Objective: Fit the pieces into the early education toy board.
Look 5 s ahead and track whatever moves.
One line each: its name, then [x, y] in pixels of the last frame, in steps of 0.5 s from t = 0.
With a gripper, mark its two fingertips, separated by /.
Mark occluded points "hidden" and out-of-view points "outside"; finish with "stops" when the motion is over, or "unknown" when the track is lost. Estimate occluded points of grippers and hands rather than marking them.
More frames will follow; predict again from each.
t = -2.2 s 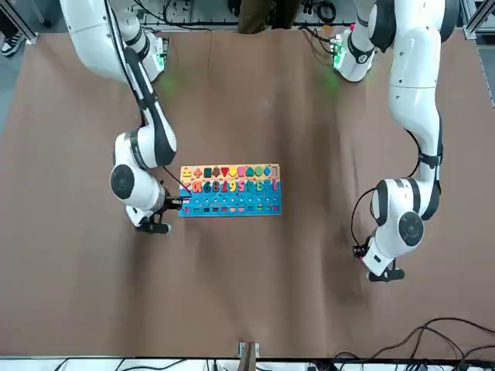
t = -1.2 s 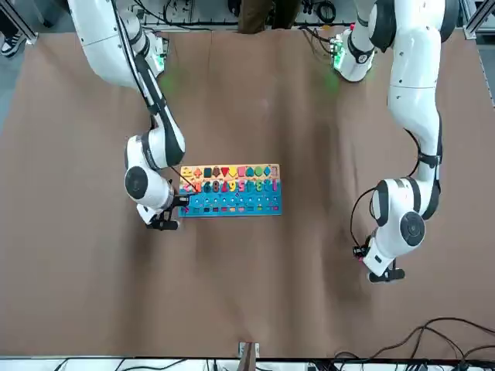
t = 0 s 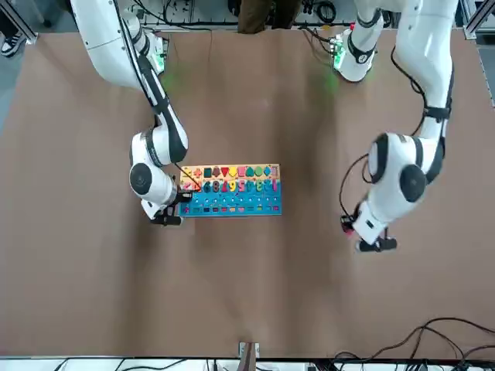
right gripper: [347, 233]/[350, 226] [317, 206]/[319, 200] [287, 179]/[288, 173] [273, 166]/[274, 159] [271, 162]/[272, 156] [271, 167]/[271, 160] [270, 170]/[271, 164] [269, 174]/[270, 167] [269, 177]/[269, 170] stops

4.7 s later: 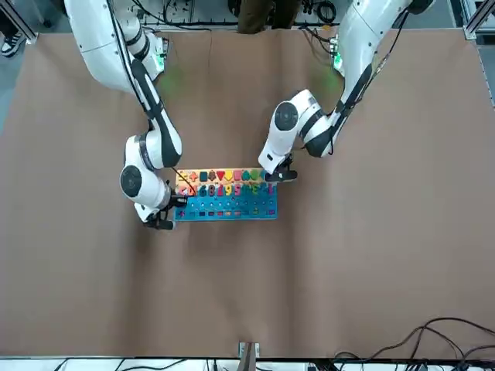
left gripper: [186, 205]/[186, 200] [185, 206]/[185, 201] [186, 206]/[186, 201] [185, 207]/[185, 201] [149, 203]/[151, 194] [109, 177]/[109, 165] [76, 153]/[74, 139] [64, 137]/[62, 122] [65, 134]/[63, 119] [61, 128]/[59, 112] [58, 124]/[55, 107]

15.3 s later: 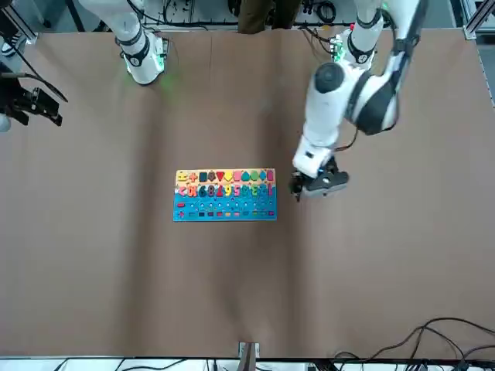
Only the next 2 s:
right gripper: [298, 201]/[292, 188] [343, 190]/[340, 174] [390, 172]/[389, 153] [428, 136]/[429, 115] [421, 145]/[423, 125]

